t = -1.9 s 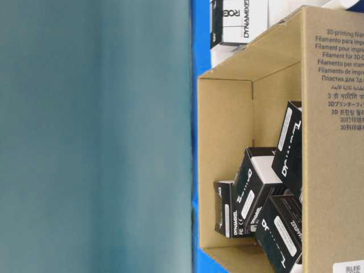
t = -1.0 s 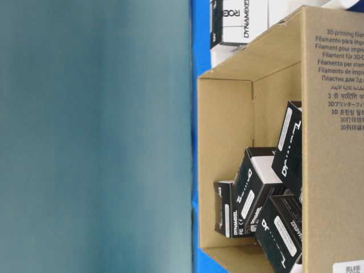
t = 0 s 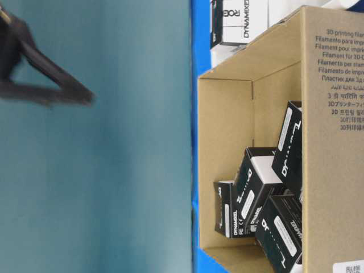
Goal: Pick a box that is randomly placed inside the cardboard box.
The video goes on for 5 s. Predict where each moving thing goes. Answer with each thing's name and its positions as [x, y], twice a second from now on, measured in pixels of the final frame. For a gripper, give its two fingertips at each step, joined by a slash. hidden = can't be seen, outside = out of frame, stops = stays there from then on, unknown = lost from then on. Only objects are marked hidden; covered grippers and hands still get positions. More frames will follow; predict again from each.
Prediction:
black robot gripper: [93, 99]/[89, 98] [129, 182]/[125, 181] [162, 209]/[158, 208] [192, 226]/[188, 225] [225, 227]/[219, 223] [231, 233]/[223, 225] [247, 231]/[235, 220] [248, 226]/[235, 215] [254, 233]/[239, 221] [246, 225]/[234, 215] [246, 216]/[234, 208]

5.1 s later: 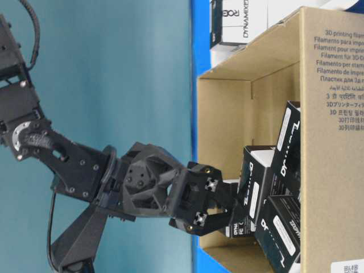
small black and white Dynamixel box: [238, 209] [242, 214] [246, 219] [247, 221] [245, 218] [166, 202] [115, 130] [127, 43] [189, 4] [244, 5] [263, 11]
black and white Dynamixel box: [264, 185] [266, 183] [268, 181] [270, 179] stops
black and white Dynamixel box: [286, 234] [288, 236] [290, 237] stops
black robot gripper: [246, 214]/[234, 206] [249, 220]/[237, 211] [252, 226]/[240, 216] [257, 227]/[245, 218] [264, 221]/[251, 214] [174, 204]/[166, 196] [118, 131]/[114, 127] [131, 36]/[127, 38] [191, 0]/[184, 0] [240, 0]/[233, 0] [254, 2]/[244, 8]

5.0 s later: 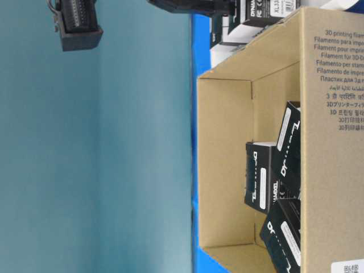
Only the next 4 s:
black robot gripper: [255, 2]/[245, 9] [256, 2]/[245, 10] [217, 10]/[194, 26] [143, 14]/[128, 32] outside outside outside outside outside

